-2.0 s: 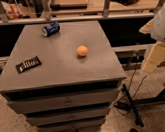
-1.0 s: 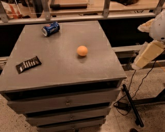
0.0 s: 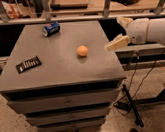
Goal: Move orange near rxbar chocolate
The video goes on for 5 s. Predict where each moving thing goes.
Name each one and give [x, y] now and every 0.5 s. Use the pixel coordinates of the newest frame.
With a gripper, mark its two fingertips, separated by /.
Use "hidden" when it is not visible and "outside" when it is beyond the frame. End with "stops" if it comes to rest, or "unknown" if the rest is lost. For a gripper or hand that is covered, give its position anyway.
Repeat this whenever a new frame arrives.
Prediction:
orange: [82, 51] [82, 51] [82, 51] [82, 51] [82, 51] [82, 51] [82, 51] [82, 51] [81, 51] [77, 50] [68, 47]
robot gripper: [105, 48]/[117, 19] [102, 51]/[114, 22] [96, 54]/[108, 29] [91, 54]/[101, 30] [88, 54]/[97, 31] [84, 56]/[93, 33] [82, 59]/[90, 36] [79, 56]/[84, 41] [77, 54]/[79, 44] [73, 51]/[74, 43] [64, 47]/[65, 39]

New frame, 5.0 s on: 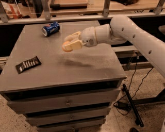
orange: [68, 47] [58, 45] [53, 47] [50, 51] [48, 55] [48, 56] [49, 55] [49, 55] [49, 55] [50, 55] [50, 55]
robot gripper: [64, 47]/[65, 39] [54, 45]/[55, 37] [49, 48]/[50, 40] [46, 52]/[46, 44] [44, 55]/[45, 47] [44, 56]/[45, 49] [45, 55]/[46, 48] [46, 59]/[49, 45] [48, 62]/[52, 41] [51, 59]/[56, 39] [57, 55]/[64, 35]

